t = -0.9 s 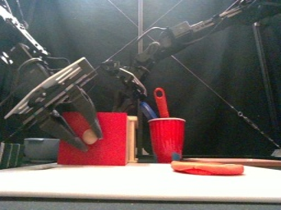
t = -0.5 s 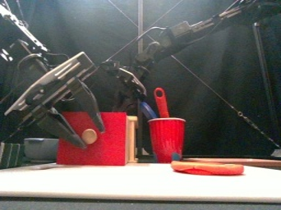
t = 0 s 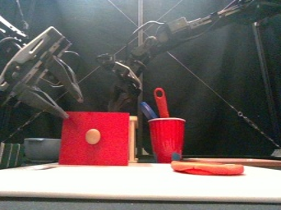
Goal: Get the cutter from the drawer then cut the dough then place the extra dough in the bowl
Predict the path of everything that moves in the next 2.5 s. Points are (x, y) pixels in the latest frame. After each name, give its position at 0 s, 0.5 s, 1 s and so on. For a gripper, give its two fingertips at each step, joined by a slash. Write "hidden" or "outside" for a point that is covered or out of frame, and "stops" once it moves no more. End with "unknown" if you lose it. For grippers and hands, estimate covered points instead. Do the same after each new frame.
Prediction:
robot's left gripper: (57, 109)/(75, 84) (68, 93)/(72, 72) (66, 97)/(70, 78) (65, 101)/(69, 83) (64, 103)/(69, 84) (63, 104)/(68, 85)
robot's right gripper: (108, 103)/(108, 103) (97, 76)/(102, 85) (98, 93)/(105, 104) (101, 111)/(107, 118) (100, 108)/(104, 113) (114, 65)/(117, 73)

